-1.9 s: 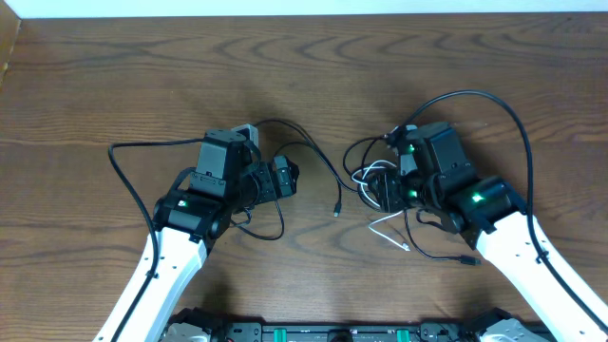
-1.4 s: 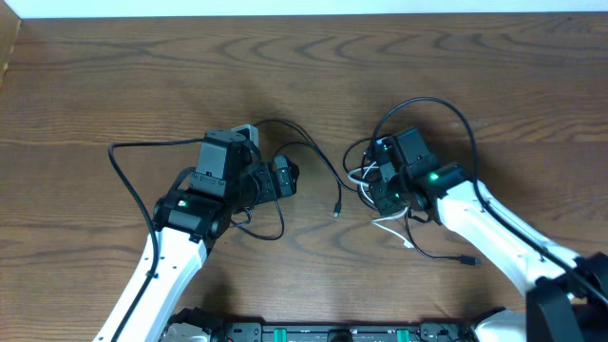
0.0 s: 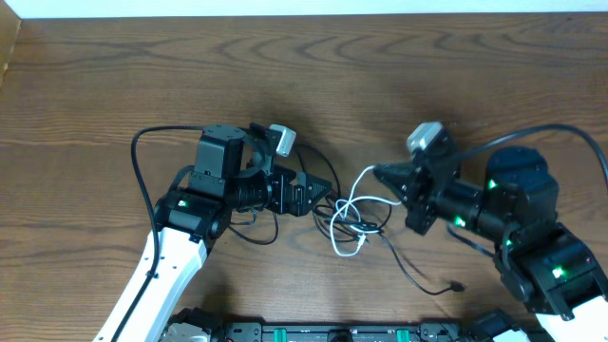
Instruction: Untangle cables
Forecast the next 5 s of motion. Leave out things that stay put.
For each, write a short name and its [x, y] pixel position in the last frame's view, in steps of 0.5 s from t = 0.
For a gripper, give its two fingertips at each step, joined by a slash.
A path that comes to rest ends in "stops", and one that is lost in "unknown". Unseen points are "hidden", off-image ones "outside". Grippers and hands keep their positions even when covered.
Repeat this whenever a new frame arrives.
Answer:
white cable: [357, 212] [365, 207] [365, 212] [362, 214] [348, 200] [333, 185] [334, 187] [333, 187] [337, 186] [364, 178] [380, 174]
long black cable: [293, 196] [293, 195] [287, 193] [283, 192] [280, 191] [277, 190] [277, 190] [277, 190] [279, 188] [288, 183] [299, 191]
coiled black cable: [376, 238] [382, 234] [384, 234] [383, 231] [377, 218] [371, 204] [370, 204] [368, 203] [366, 191] [372, 180] [389, 176]
robot's left gripper: [297, 174]/[330, 189] [342, 180]/[360, 212] [347, 158]/[369, 185] [358, 180]/[363, 184] [346, 157]/[347, 157] [334, 149]/[336, 149] [334, 150]/[336, 149] [335, 150]/[336, 149] [336, 152]/[337, 152] [359, 143]/[360, 143] [376, 166]/[375, 167]
robot's right gripper: [379, 168]/[379, 168] [388, 170]/[388, 170] [382, 184]/[382, 184] [383, 183]/[383, 183] [399, 176]/[429, 176] [394, 183]/[426, 187] [371, 196]/[399, 194] [368, 205]/[406, 204] [362, 177]/[401, 181] [362, 174]/[404, 179] [397, 170]/[438, 189]

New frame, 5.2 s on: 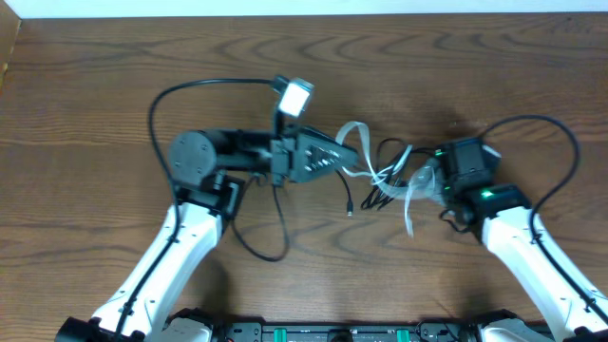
white cable: [382, 174] [320, 136] [318, 177] [326, 189] [337, 193] [348, 198] [351, 196] [349, 196] [349, 196] [361, 191] [376, 185]
long black cable: [304, 199] [310, 200] [281, 213] [278, 216] [281, 216] [284, 217] [285, 217] [285, 217] [285, 217] [291, 215] [299, 214]
coiled black cable: [399, 175] [380, 160] [349, 189] [346, 195] [349, 195] [353, 195] [353, 196] [353, 198] [354, 197] [368, 195] [384, 193]
robot's left gripper: [352, 150]/[352, 151] [294, 121]/[294, 122] [322, 157]/[322, 158] [327, 157]/[326, 158] [326, 175]/[326, 176] [333, 187]/[333, 194] [338, 182]/[338, 187] [338, 181]/[338, 185] [338, 181]/[338, 185] [339, 176]/[337, 191] [339, 175]/[336, 192]
robot's right gripper: [430, 173]/[469, 200] [418, 172]/[456, 193] [381, 201]/[413, 205] [376, 196]/[390, 200] [377, 194]/[389, 199] [376, 185]/[391, 193] [379, 191]/[397, 201] [366, 198]/[379, 210] [366, 204]/[366, 204] [417, 209]/[417, 209] [423, 192]/[423, 192]

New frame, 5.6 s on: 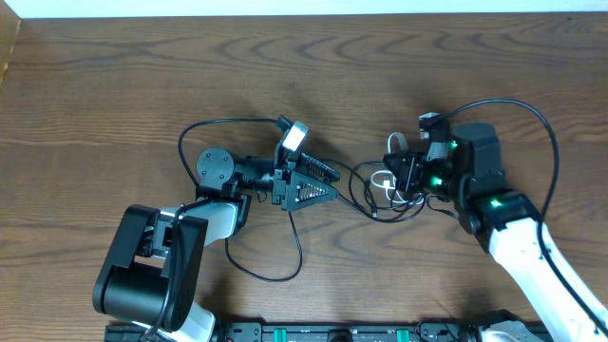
coiled black cable: [404, 190] [409, 189] [422, 185] [428, 182] stops
robot's left gripper: [339, 175]/[336, 192] [339, 175]/[336, 192] [339, 175]/[336, 193] [342, 162]/[342, 177] [347, 172]/[367, 171] [354, 176]/[388, 195] [370, 166]/[384, 175] [372, 169]/[381, 174] [350, 164]/[372, 176] [356, 164]/[381, 179] [375, 172]/[395, 186]
robot's right gripper: [386, 159]/[386, 159] [355, 182]/[389, 175] [435, 196]/[479, 216] [434, 193]/[475, 215] [418, 207]/[455, 230] [437, 213]/[475, 239] [449, 216]/[488, 242] [441, 215]/[479, 240] stops

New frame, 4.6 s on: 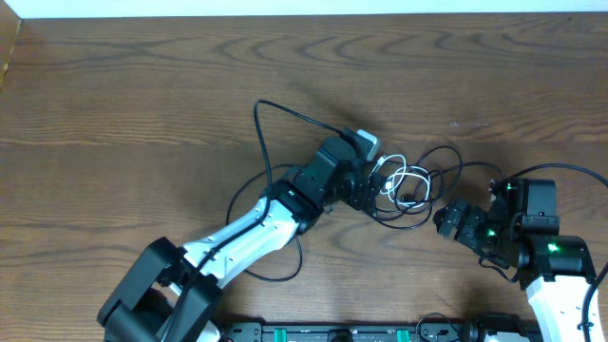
white cable: [401, 180] [403, 178] [391, 173] [359, 167] [315, 161] [284, 160] [294, 168] [308, 184] [308, 188] stops
long black cable: [309, 212] [309, 211] [301, 210] [290, 207] [280, 204] [272, 205] stops
coiled black cable: [428, 183] [427, 182] [411, 179] [384, 177] [360, 177] [342, 179] [332, 181] stops
robot's left gripper: [360, 165]/[385, 181] [375, 170]/[391, 181] [367, 164]/[368, 165] [340, 161]/[341, 162] [285, 145]/[287, 146] [228, 142]/[231, 142] [263, 147]/[265, 147] [273, 178]/[275, 178] [266, 188]/[268, 187] stops
robot's right gripper: [437, 215]/[476, 238] [437, 214]/[476, 237] [422, 197]/[459, 217] [381, 191]/[415, 207] [384, 185]/[419, 204] [391, 187]/[426, 207] [392, 212]/[427, 223] [405, 172]/[421, 171] [328, 182]/[340, 183] [333, 200]/[349, 207] [333, 202]/[348, 210]

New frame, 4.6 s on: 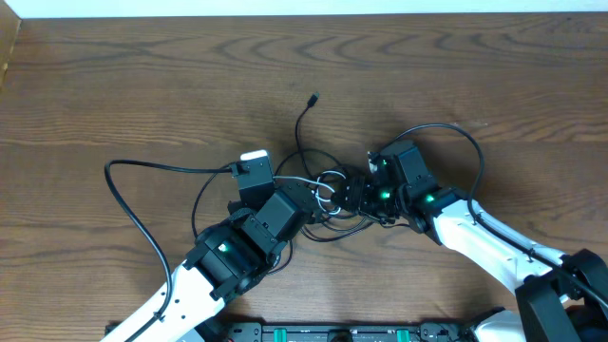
robot's left gripper: [267, 187]/[269, 186] [267, 187]/[269, 186] [259, 196]/[261, 196] [259, 196]/[261, 196] [259, 196]/[261, 196] [257, 199]/[259, 199] [257, 199]/[259, 199] [258, 198]/[260, 197] [245, 200]/[247, 200] [242, 198]/[244, 198] [245, 194]/[247, 194]
robot's right gripper: [334, 196]/[350, 204] [337, 210]/[354, 219] [346, 187]/[369, 194] [325, 196]/[344, 201] [331, 197]/[348, 205] [343, 210]/[351, 215] [358, 181]/[364, 183] [333, 196]/[347, 199] [334, 208]/[345, 213] [339, 205]/[339, 205] [365, 174]/[365, 174]

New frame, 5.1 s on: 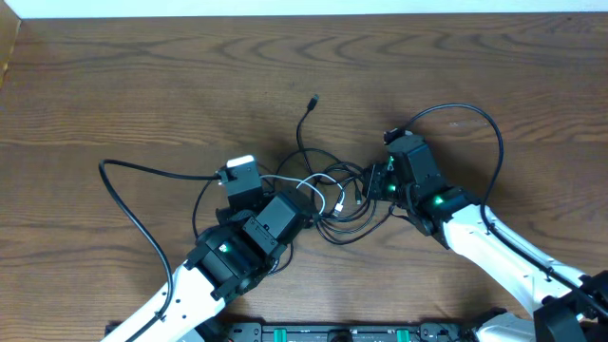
white cable: [306, 192] [306, 174] [258, 152] [218, 167] [212, 171] [276, 152] [287, 149] [294, 148] [298, 149] [293, 158] [280, 180]
long black cable: [273, 206] [274, 206] [282, 208] [283, 209] [285, 209] [288, 209] stops
coiled black cable: [341, 187] [340, 187] [356, 189] [359, 189] [364, 189] [369, 190] stops
robot's left gripper: [248, 190]/[250, 190] [275, 150]/[277, 150] [212, 135]/[214, 135] [159, 148]/[162, 147] [223, 139]/[226, 139] [257, 127]/[260, 128] [268, 127]/[270, 127] [280, 126]/[282, 126] [285, 127]/[286, 128] [289, 130]/[290, 131] [281, 129]/[283, 129]
robot's right gripper: [365, 173]/[367, 173] [358, 200]/[370, 201] [378, 196]/[388, 200] [396, 194]/[406, 199] [387, 192]/[415, 206] [383, 173]/[417, 183] [359, 185]/[388, 173] [332, 195]/[349, 170] [318, 191]/[333, 159] [295, 194]/[295, 194] [279, 235]/[279, 235]

